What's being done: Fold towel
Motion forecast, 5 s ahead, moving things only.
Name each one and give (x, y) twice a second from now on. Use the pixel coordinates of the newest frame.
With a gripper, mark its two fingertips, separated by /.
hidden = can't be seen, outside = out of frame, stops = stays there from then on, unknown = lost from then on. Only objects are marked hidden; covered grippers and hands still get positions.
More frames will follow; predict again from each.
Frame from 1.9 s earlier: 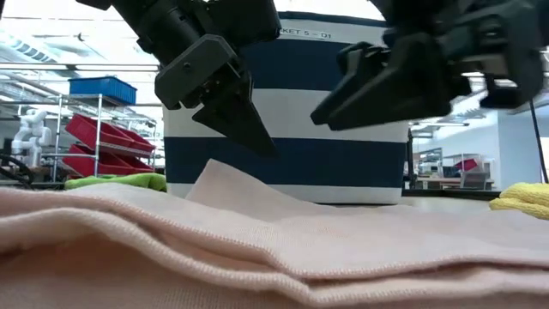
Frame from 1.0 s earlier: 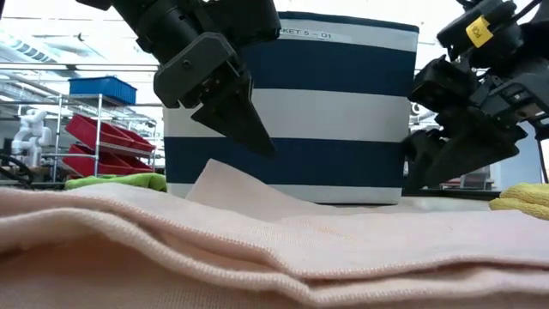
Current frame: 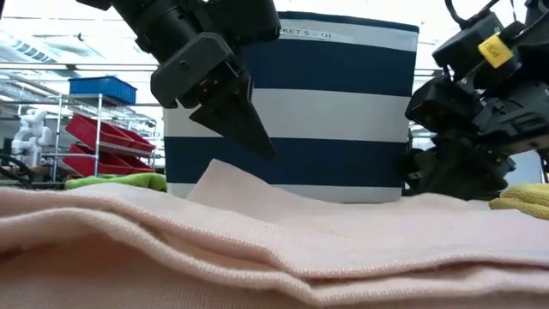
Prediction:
pink towel: (274, 244) (276, 240) (283, 232) (296, 216) (305, 199) (301, 204) (297, 208) (291, 210) (286, 207) (281, 204) (276, 203)
robot's left gripper: (275, 146)/(276, 150) (266, 149)/(266, 156) (306, 54)/(302, 46) (335, 46)/(328, 26) (356, 94)/(347, 68) (305, 147)/(291, 133) (244, 179)/(230, 169) (234, 168)/(220, 156) (234, 133)/(225, 126) (200, 127)/(193, 126) (175, 114)/(165, 112)
robot's right gripper: (419, 218)/(417, 218) (398, 170)/(398, 170) (398, 118)/(398, 118) (373, 62)/(373, 62) (382, 27)/(382, 27) (394, 46)/(394, 46) (409, 57)/(409, 57) (428, 87)/(428, 87) (432, 93)/(432, 93) (461, 85)/(461, 85) (547, 183)/(538, 183)

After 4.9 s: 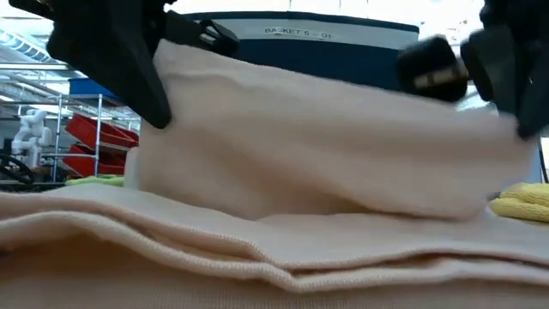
pink towel: (279, 203) (263, 207) (248, 211) (238, 217) (246, 226) (254, 236) (258, 241) (260, 242) (261, 243) (259, 241) (253, 233)
robot's left gripper: (179, 117)/(170, 115) (127, 155)/(112, 155) (103, 140)/(72, 138) (103, 141)/outside (84, 191)/outside (126, 165)/(59, 189) (83, 142)/outside (106, 145)/(7, 162) (87, 164)/(17, 181) (139, 180)/(123, 186) (152, 109)/(151, 109)
robot's right gripper: (526, 139)/(525, 139) outside outside/(543, 197) outside/(504, 177) outside/(521, 249) outside/(519, 245) outside/(519, 244) outside/(516, 242) outside/(515, 242) outside/(513, 241) outside/(508, 241)

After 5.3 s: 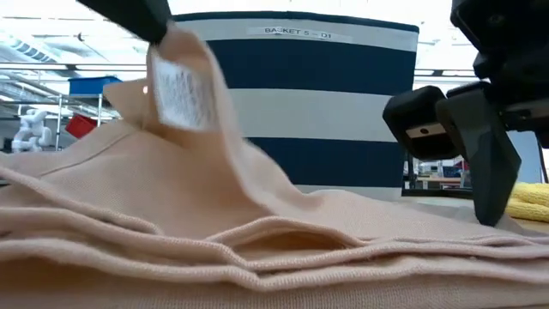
pink towel: (244, 221) (248, 219) (249, 219) (249, 219) (249, 219) (249, 219) (258, 204) (274, 179) (279, 163) (273, 163) (274, 240)
robot's left gripper: (178, 24)/(178, 24) (206, 18)/(206, 18) (210, 30)/(210, 30) (210, 29)/(210, 29) (210, 30)/(210, 30) (209, 32)/(209, 32) (204, 32)/(204, 32) outside outside outside outside
robot's right gripper: outside/(490, 220) outside/(489, 201) outside/(539, 209) outside/(547, 246) outside outside outside outside outside outside outside

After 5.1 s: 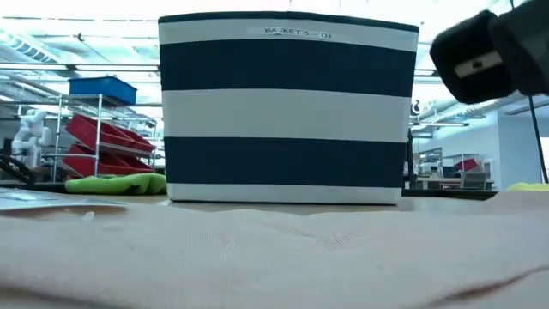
pink towel: (274, 256) (274, 256) (273, 246) (309, 213) (343, 211) (343, 211) (342, 211) (345, 209) (388, 198) (461, 185) (498, 180)
robot's left gripper: outside (240, 179)/(174, 178) (229, 236)/(192, 252) (242, 198)/(223, 211) (283, 95)/(271, 101) outside outside outside outside outside outside
robot's right gripper: outside outside/(517, 45) (546, 261)/(445, 239) (413, 226)/(384, 215) (424, 125)/(392, 126) (403, 160)/(351, 155) (378, 218)/(333, 207) (366, 246)/(348, 238) (411, 229)/(410, 229) (461, 183)/(461, 183) (498, 160)/(498, 160)

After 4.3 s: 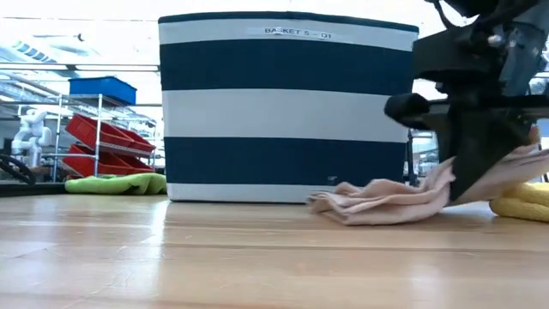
pink towel: (446, 187) (483, 182) (520, 177) (529, 186) (531, 198) (532, 203) stops
robot's right gripper: (449, 195)/(448, 195) (473, 173)/(473, 173) outside outside outside outside outside outside outside/(515, 57) outside/(476, 23) outside/(476, 23)

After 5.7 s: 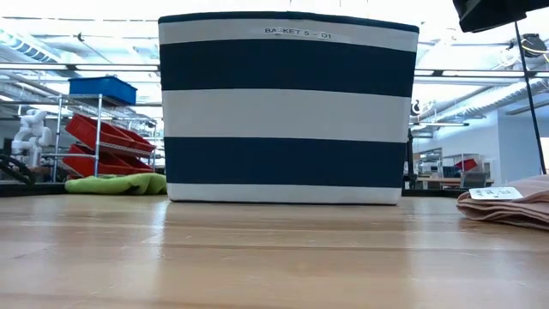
green towel: (125, 184) (125, 184) (125, 184) (125, 184) (125, 184) (125, 184) (125, 184) (125, 184) (125, 184) (123, 185) (108, 187)
robot's left gripper: outside outside outside outside (225, 109)/(216, 114) (160, 135)/(154, 139) (133, 155)/(136, 160) (133, 158)/(137, 169) (125, 179)/(134, 188) (132, 198)/(132, 199) (107, 213)/(107, 213)
robot's right gripper: (516, 8)/(464, 27) (511, 10)/(461, 30) (511, 14)/(462, 32) (511, 16)/(462, 33) (512, 36)/(463, 50) (514, 49)/(464, 60) (513, 46)/(464, 58) (511, 45)/(463, 58) (512, 45)/(463, 58) (511, 45)/(463, 58) (498, 51)/(454, 61)

